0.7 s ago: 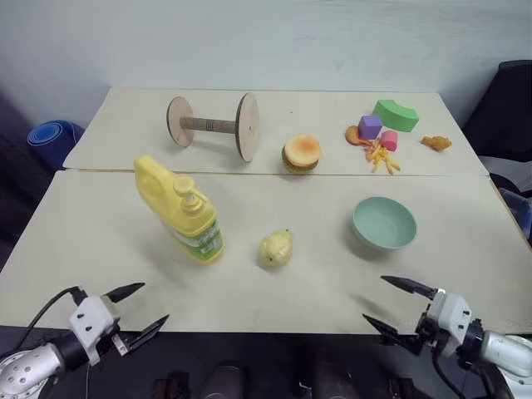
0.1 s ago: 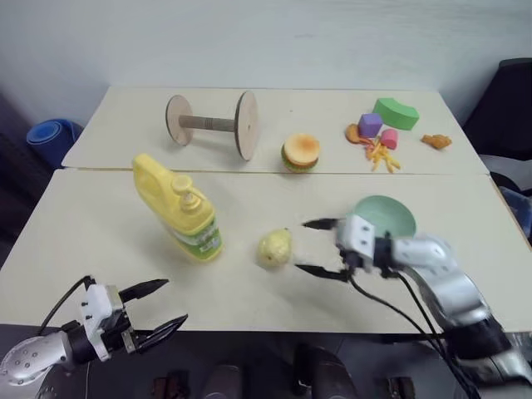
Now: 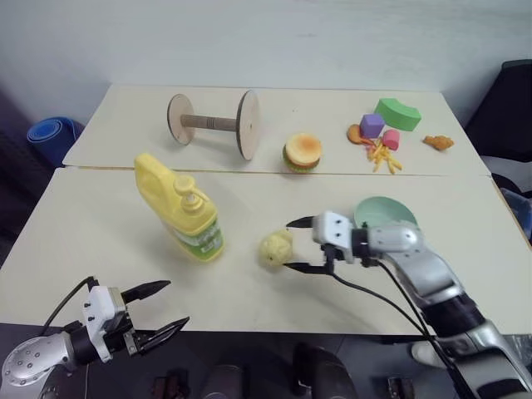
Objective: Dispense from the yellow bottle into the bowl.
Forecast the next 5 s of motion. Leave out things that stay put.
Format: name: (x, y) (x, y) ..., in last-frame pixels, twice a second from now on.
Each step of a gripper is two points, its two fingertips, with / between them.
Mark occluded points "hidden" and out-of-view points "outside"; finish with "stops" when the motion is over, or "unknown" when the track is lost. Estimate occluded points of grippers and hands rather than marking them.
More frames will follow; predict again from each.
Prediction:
yellow pear-shaped fruit: (276, 249) (301, 230) (325, 212) (405, 218) (439, 244) hidden (452, 251) stops
green bowl: (384, 224) (384, 224) (384, 224) (382, 222) (374, 217) (378, 218) (370, 210) (355, 199) (350, 199) (339, 197) (305, 199)
left gripper: (171, 282)/(190, 318) (184, 277)/(202, 314) (196, 273)/(214, 311) (224, 262)/(240, 303) (233, 257)/(247, 299) (224, 258)/(240, 297) (216, 256)/(235, 293) (209, 255)/(230, 292) (214, 253)/(233, 291) (189, 236)/(208, 273) (138, 194)/(155, 222)
right gripper: (286, 225)/(283, 264) (300, 208)/(296, 246) (315, 191)/(310, 227) (398, 197)/(378, 222) (419, 217)/(393, 238) (372, 214)/(354, 236) (342, 215)/(334, 225) (341, 206)/(335, 214) (336, 204)/(326, 215) (320, 209)/(314, 216) (296, 219)/(292, 228)

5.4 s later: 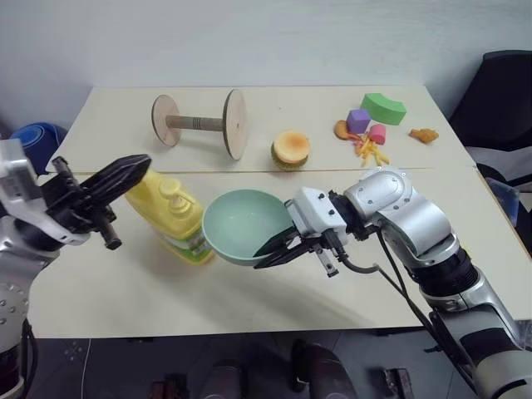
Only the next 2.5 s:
green bowl: (249, 227) (233, 208) (225, 201) (250, 206) (293, 213) (320, 219)
left gripper: (149, 156)/(151, 160) (173, 162)/(175, 166) (180, 165)/(182, 168) (176, 195)/(178, 199) (166, 244)/(169, 249) (160, 273)/(166, 286)
right gripper: (253, 256)/(254, 268) (233, 236)/(232, 248) (223, 229)/(223, 240) (246, 231)/(245, 242) (284, 233)/(283, 242) (309, 231)/(308, 247)

